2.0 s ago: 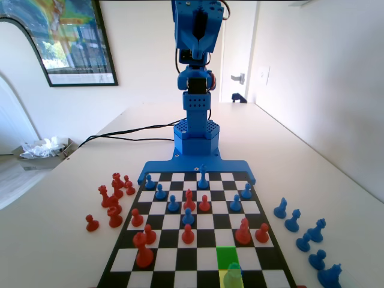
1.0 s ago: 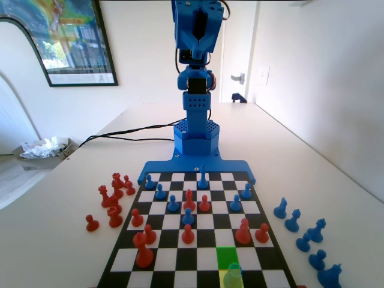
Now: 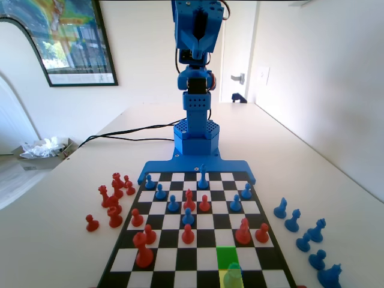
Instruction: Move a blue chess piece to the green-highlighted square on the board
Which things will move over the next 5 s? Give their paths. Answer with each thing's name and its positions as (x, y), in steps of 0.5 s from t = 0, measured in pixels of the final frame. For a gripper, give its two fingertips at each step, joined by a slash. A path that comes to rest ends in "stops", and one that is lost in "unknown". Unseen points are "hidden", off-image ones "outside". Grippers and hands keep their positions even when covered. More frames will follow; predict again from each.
gripper: (192, 72)/(192, 72) (191, 72)/(191, 72) (193, 52)/(193, 52) (182, 89)/(182, 89) (167, 157)/(168, 157) (197, 229)/(207, 229) (221, 265)/(232, 265) (223, 275)/(241, 275) (231, 287)/(248, 287) outside outside

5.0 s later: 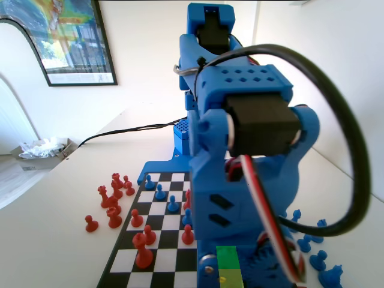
gripper: outside outside (225, 287)/(230, 287) (224, 259)/(229, 259) (223, 264)/(227, 264) (223, 266)/(235, 265) (223, 252)/(239, 251) (224, 189)/(224, 189) (218, 73)/(218, 73) (205, 83)/(205, 83) (195, 77)/(195, 77)

